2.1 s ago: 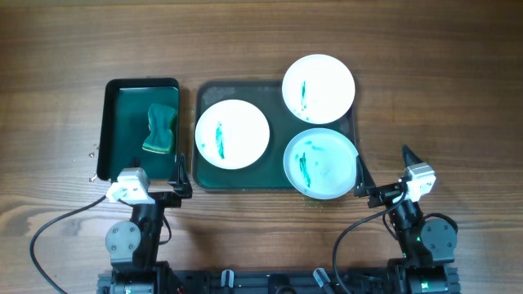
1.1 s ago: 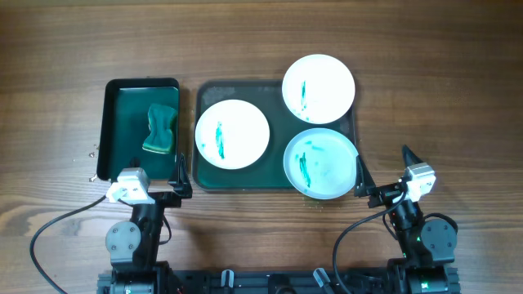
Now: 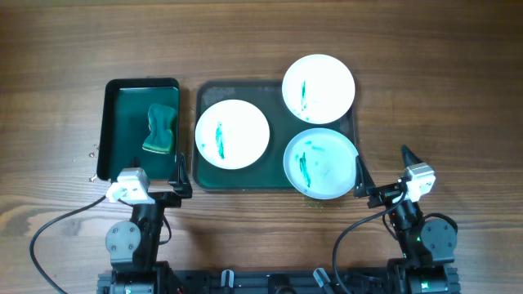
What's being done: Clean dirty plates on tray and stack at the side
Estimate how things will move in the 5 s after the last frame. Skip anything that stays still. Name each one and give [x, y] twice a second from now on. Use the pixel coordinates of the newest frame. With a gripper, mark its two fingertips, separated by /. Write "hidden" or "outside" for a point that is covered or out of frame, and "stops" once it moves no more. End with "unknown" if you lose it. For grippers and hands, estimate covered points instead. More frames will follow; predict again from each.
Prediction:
green sponge: [160, 128] [160, 128] [160, 128] [160, 128] [160, 128] [160, 128] [160, 128] [160, 128] [160, 128] [160, 128] [156, 116]
robot's left gripper: [138, 157]/[179, 156] [135, 154]/[176, 151] [132, 141]/[175, 132] [142, 129]/[183, 118] [135, 132]/[175, 116] [126, 138]/[166, 121] [126, 140]/[164, 124] [139, 137]/[163, 129] [151, 135]/[170, 130] [164, 132]/[164, 132] [157, 121]/[157, 121]
robot's right gripper: [359, 157]/[401, 147] [355, 149]/[397, 136] [344, 118]/[383, 108] [331, 97]/[365, 94] [282, 118]/[300, 118] [265, 126]/[273, 127] [268, 130]/[269, 130] stops

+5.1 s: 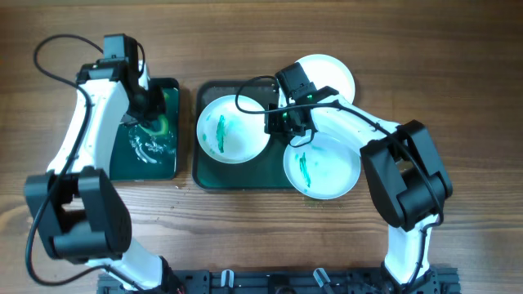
green sponge: [155, 114] [159, 114] [195, 123] [232, 131] [238, 135] [230, 135] [237, 128] [227, 131] [242, 129] [220, 120] [197, 104]
robot's left gripper: [154, 116]/[154, 116] [157, 115]/[157, 115] [214, 127]/[214, 127] [244, 141]/[244, 141] [224, 122]/[225, 122] [244, 142]/[244, 142] [233, 126]/[233, 126] [218, 146]/[218, 146] [245, 125]/[245, 125] [209, 135]/[209, 135] [178, 89]/[178, 89]

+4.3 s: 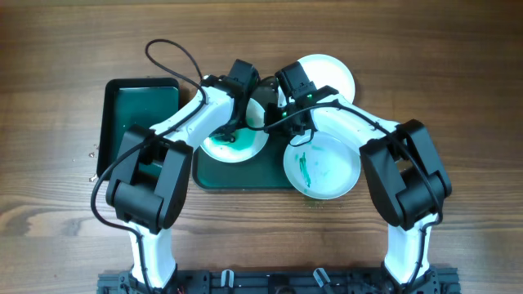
green sponge: [229, 127] [206, 111] [184, 95] [184, 95] [184, 95] [185, 95] [189, 96] [193, 97] stops
white plate: [233, 129] [238, 128] [243, 127] [257, 92] [266, 78] [273, 87] [333, 94] [393, 101] [399, 123] [396, 127] [395, 128]
robot's left gripper: [217, 129]/[217, 129] [193, 93]/[193, 93] [178, 89]/[178, 89] [178, 91]/[178, 90] [178, 91]/[178, 90] [178, 91]/[179, 90] [188, 92]/[188, 92] stops
robot's right gripper: [267, 129]/[267, 129] [268, 130]/[268, 130] [278, 118]/[278, 118] [292, 97]/[292, 97] [292, 88]/[292, 88] [285, 98]/[285, 98] [321, 89]/[321, 89] [438, 110]/[438, 110] [430, 141]/[432, 143] [405, 136]/[416, 146] [360, 167]/[368, 171]

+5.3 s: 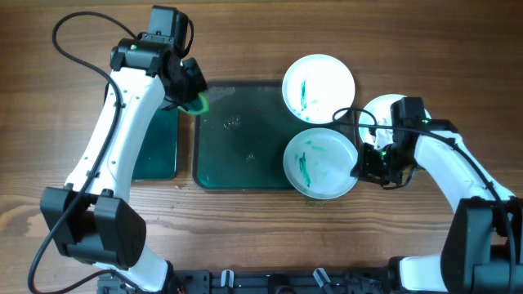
green sponge: [194, 98] [194, 98] [194, 99] [194, 98] [194, 97] [200, 101] [203, 104] [205, 107] [211, 116] [223, 136] [224, 133]
pale blue plate: [322, 163] [300, 153] [279, 143] [254, 142] [243, 140] [244, 138] [241, 138] [238, 134] stops
robot's left gripper: [190, 93]/[190, 93] [190, 95]/[190, 95] [190, 95]/[190, 95] [190, 94]/[190, 94] [190, 93]/[190, 92] [196, 97]/[196, 97] [203, 101]/[203, 101] [203, 101]/[203, 101] [215, 120]/[215, 120] [230, 134]/[230, 134] [257, 132]/[257, 132]
robot's right gripper: [352, 175]/[359, 177] [352, 177]/[354, 178] [321, 150]/[321, 150] [286, 148]/[288, 149] [279, 132]/[287, 133] [276, 127]/[279, 126] [271, 132]/[274, 132] stops

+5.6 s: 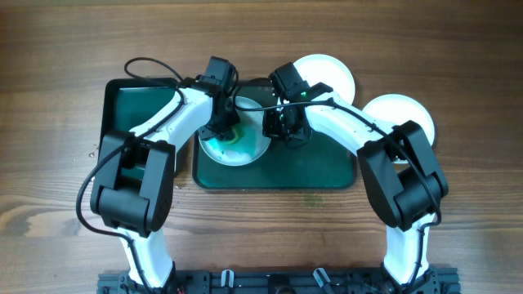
green sponge: [226, 129] [254, 140] [223, 135] [210, 118] [201, 103] stops
pale blue plate: [235, 131] [237, 133] [236, 129] [241, 128] [249, 125] [266, 111] [278, 103] [273, 118] [319, 107] [398, 112] [396, 127]
robot's left gripper: [223, 132]/[223, 132] [258, 143]/[258, 143] [213, 136]/[213, 136] [210, 117]/[210, 117] [198, 98]/[198, 98] stops
robot's right gripper: [270, 135]/[270, 135] [272, 134]/[272, 134] [271, 133]/[272, 133] [270, 135]/[270, 135] [288, 119]/[288, 119] [304, 109]/[304, 109] [303, 99]/[304, 99] [293, 114]/[293, 114] [357, 105]/[357, 105] [441, 136]/[441, 136] [427, 139]/[439, 147]

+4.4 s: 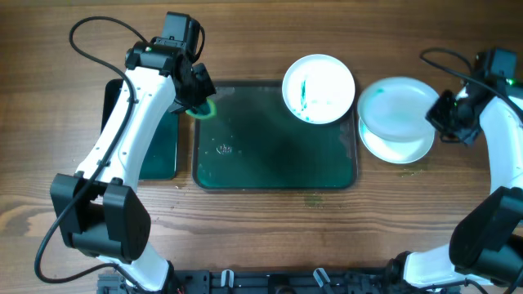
green sponge: [201, 103] [201, 103] [201, 103] [201, 103] [201, 103] [201, 103] [203, 103] [221, 108] [242, 113] [258, 117] [259, 117]
pale blue plate: [399, 109] [397, 124] stops
white plate: [319, 89] [319, 89] [319, 89] [319, 89] [319, 90] [301, 107] [276, 120] [265, 120] [264, 118] [265, 116] [265, 114]
robot's left gripper: [198, 98]/[198, 98] [198, 98]/[198, 98] [198, 98]/[198, 98] [198, 98]/[198, 98] [198, 98]/[198, 98] [198, 97]/[198, 97] [199, 98]/[199, 98] [216, 102]/[216, 102] [249, 117]/[249, 117] [264, 131]/[264, 131] [258, 112]/[259, 112]
robot's right gripper: [437, 127]/[437, 127] [431, 138]/[442, 146] [405, 91]/[422, 100] [351, 86]/[365, 88] [353, 91]/[357, 91] [342, 108]/[342, 108] [306, 126]/[306, 126] [298, 125]/[298, 125] stops

